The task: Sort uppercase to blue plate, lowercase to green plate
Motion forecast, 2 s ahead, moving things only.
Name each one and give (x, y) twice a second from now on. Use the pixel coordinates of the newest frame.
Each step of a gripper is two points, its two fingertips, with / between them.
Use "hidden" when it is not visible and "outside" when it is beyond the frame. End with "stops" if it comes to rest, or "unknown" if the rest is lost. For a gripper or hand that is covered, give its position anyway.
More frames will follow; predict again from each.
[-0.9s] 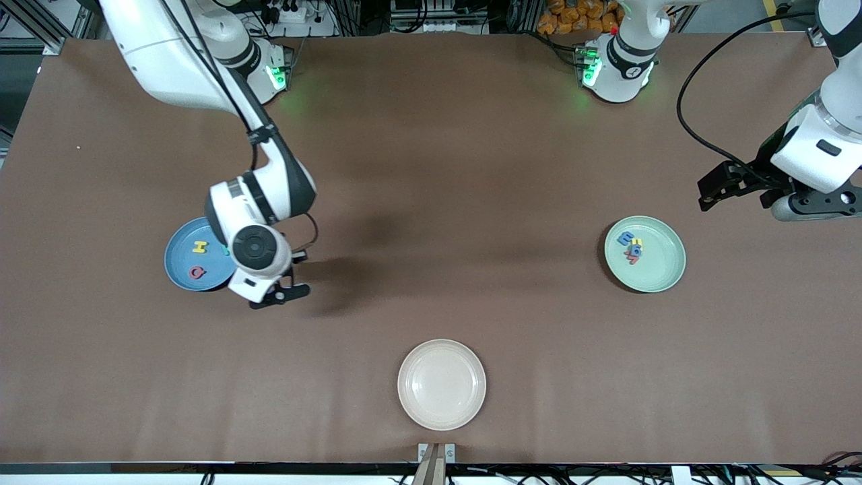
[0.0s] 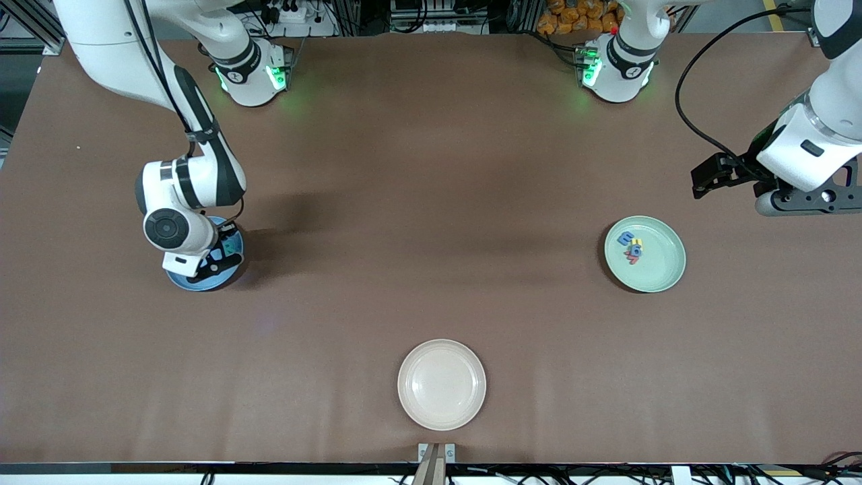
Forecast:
robot's right gripper: (211, 243)/(223, 237) (197, 241)/(221, 230) (185, 246)/(217, 234) (126, 218)/(170, 207) (76, 190)/(132, 182)

